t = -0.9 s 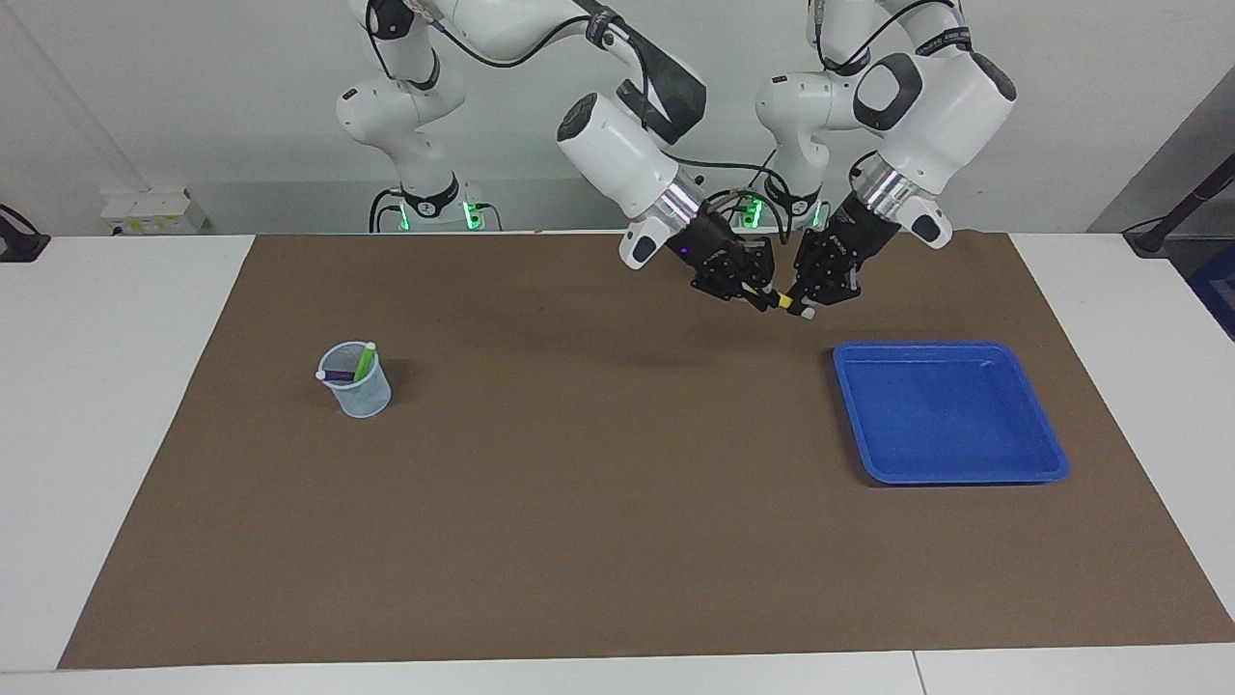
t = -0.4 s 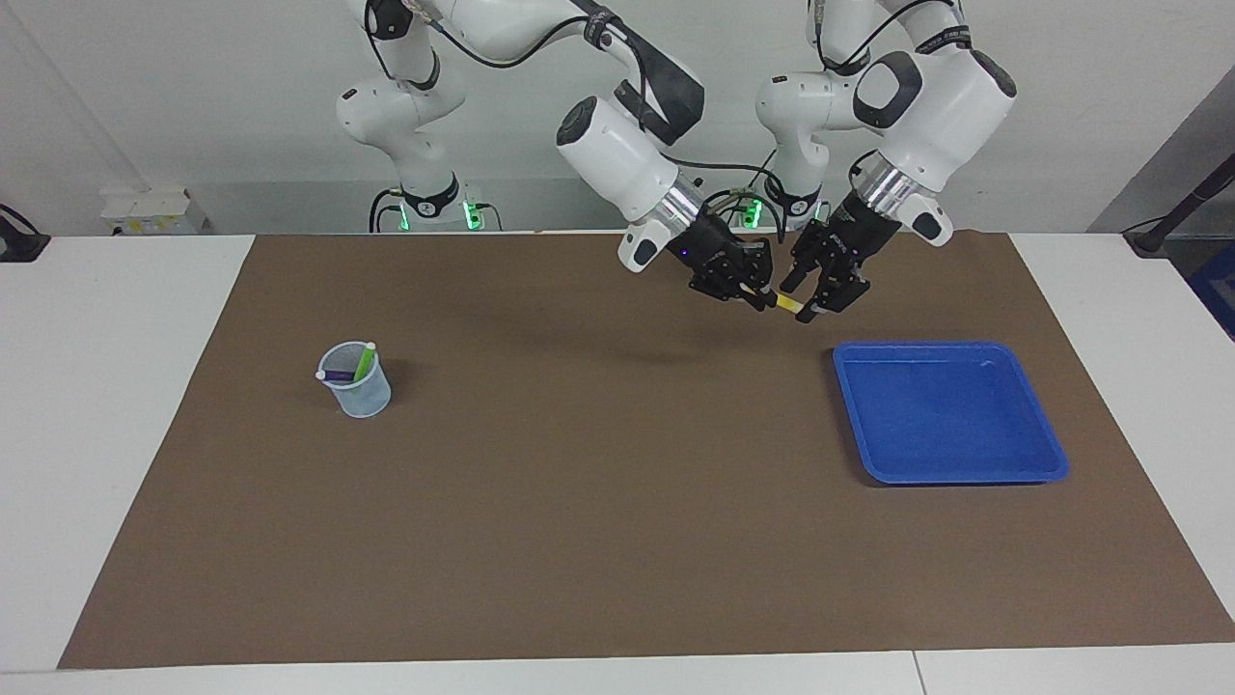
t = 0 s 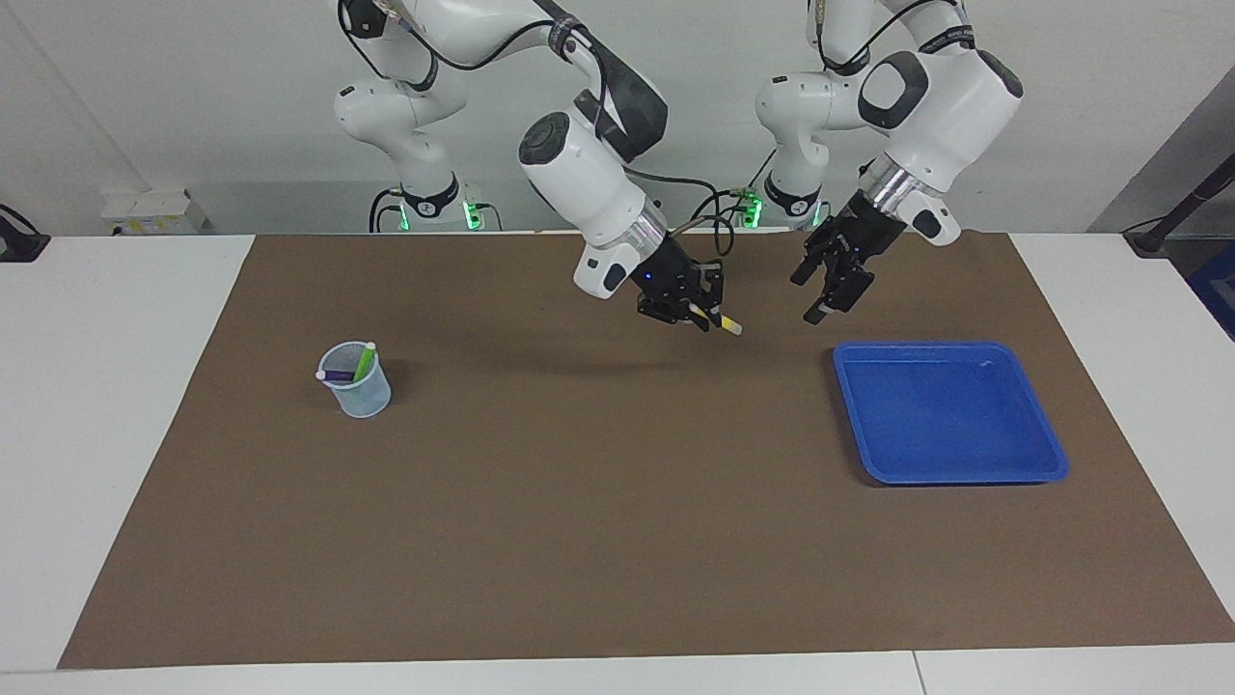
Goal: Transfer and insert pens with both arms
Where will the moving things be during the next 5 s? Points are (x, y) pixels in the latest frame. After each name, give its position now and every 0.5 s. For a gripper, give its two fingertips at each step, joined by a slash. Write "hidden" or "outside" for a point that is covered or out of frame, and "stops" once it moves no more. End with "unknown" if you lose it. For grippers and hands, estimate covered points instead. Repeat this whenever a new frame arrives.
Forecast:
yellow pen: (714, 317) (558, 317) (427, 326) (361, 350) (351, 370) (357, 382) stops
robot's left gripper: (811, 321)/(797, 285) (868, 308)/(881, 286) (909, 298)/(947, 283) (930, 288)/(974, 274) (914, 292)/(966, 278) (935, 292)/(988, 278) (933, 280)/(994, 272) (930, 273)/(994, 270) stops
robot's right gripper: (708, 328)/(718, 324) (587, 316)/(597, 311) (413, 336)/(421, 329) (359, 363)/(366, 356) (363, 362)/(371, 355) (345, 372)/(364, 357) (352, 362)/(403, 329) (392, 321)/(449, 294) (340, 266)/(406, 242) stops

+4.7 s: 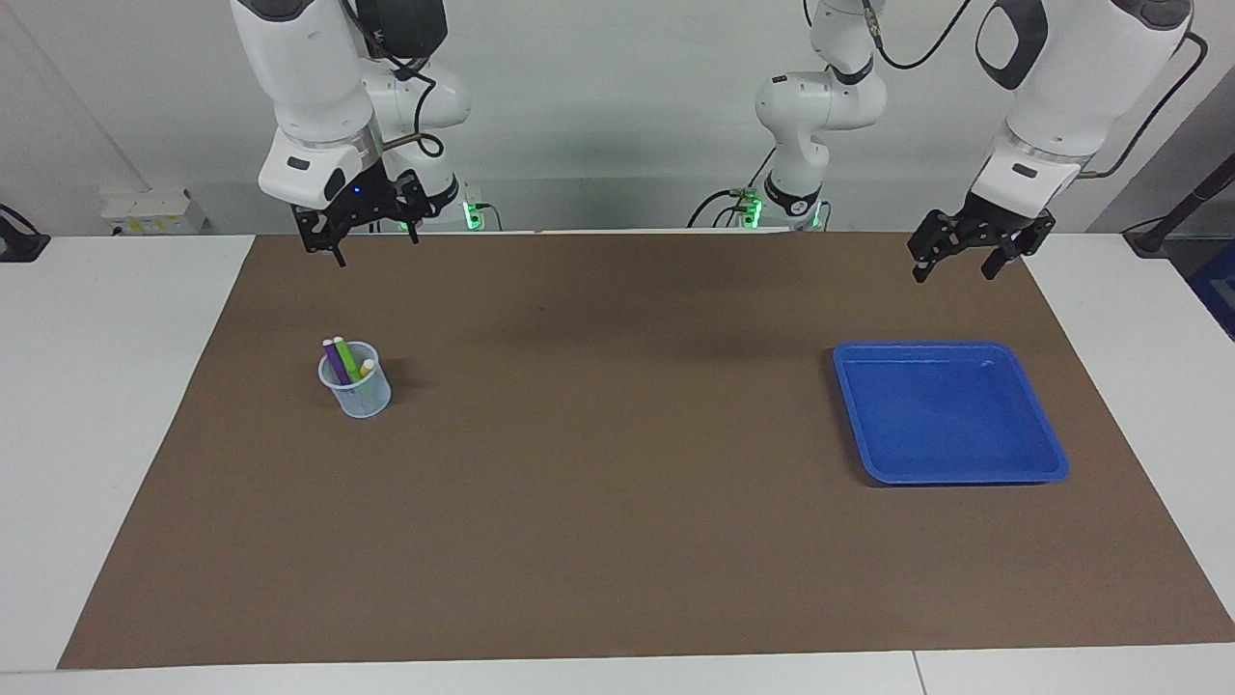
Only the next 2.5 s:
robot's right gripper: (344, 261)/(411, 240) (345, 257)/(413, 241) (346, 258)/(415, 244) (317, 254)/(388, 244) (271, 257)/(343, 250) (268, 261)/(339, 253)

